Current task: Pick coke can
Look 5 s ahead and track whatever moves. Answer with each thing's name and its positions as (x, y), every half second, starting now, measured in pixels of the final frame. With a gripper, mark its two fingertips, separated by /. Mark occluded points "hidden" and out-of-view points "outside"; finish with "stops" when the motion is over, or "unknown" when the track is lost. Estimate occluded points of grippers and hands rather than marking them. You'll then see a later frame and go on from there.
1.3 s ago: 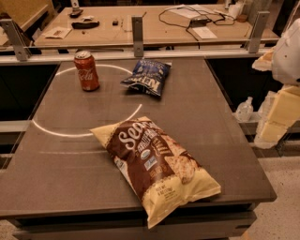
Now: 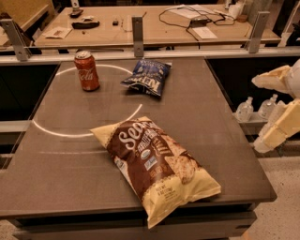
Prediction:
robot gripper: (258, 147)/(254, 81) (250, 136)/(247, 77) (242, 125)/(240, 74) (223, 112)/(228, 65) (205, 100)/(215, 57) (186, 88)/(200, 50) (164, 81)/(182, 48) (146, 79)/(173, 49) (131, 79)/(162, 48) (121, 79)/(154, 46) (113, 80)/(147, 48)

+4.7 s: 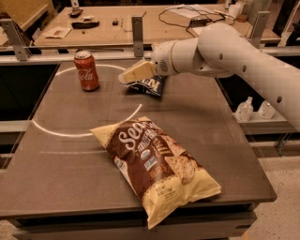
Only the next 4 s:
red Coca-Cola can: (87, 71) (87, 71) (87, 71) (87, 71) (87, 71) (87, 71) (87, 70) (87, 69) (90, 65)
robot gripper: (121, 79)/(153, 46) (110, 80)/(144, 49) (97, 80)/(134, 48) (89, 79)/(126, 48) (81, 80)/(115, 48) (75, 79)/(102, 51) (74, 73)/(89, 56) (75, 71)/(90, 55) (78, 67)/(93, 52)

